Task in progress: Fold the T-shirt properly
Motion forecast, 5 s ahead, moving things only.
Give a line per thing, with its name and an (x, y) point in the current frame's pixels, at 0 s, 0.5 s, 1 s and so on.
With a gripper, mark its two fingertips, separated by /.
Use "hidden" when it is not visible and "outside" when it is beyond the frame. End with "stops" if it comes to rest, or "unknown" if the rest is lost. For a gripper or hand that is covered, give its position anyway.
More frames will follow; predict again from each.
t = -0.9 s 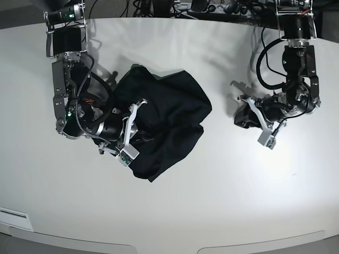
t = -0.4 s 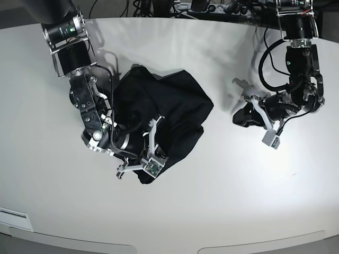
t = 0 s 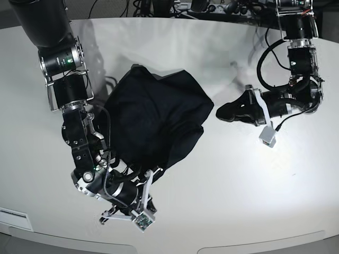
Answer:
black T-shirt: (151, 121) (151, 121) (151, 122) (165, 128) stops
robot's left gripper: (219, 118)/(219, 118) (175, 79)/(175, 78) (197, 104)/(197, 104) (211, 139)/(211, 139) (216, 156)/(216, 156) (221, 149)/(220, 149) (218, 142)/(217, 142) (220, 138)/(219, 137) (212, 95)/(212, 95) (233, 38)/(233, 37) outside
robot's right gripper: (158, 210)/(157, 210) (109, 173)/(109, 173) (112, 139)/(111, 139) (120, 106)/(119, 107) (108, 131)/(107, 132) (131, 155)/(130, 155) (130, 167)/(130, 168) (122, 191)/(121, 192) (84, 111)/(84, 111) (71, 37)/(70, 38) outside

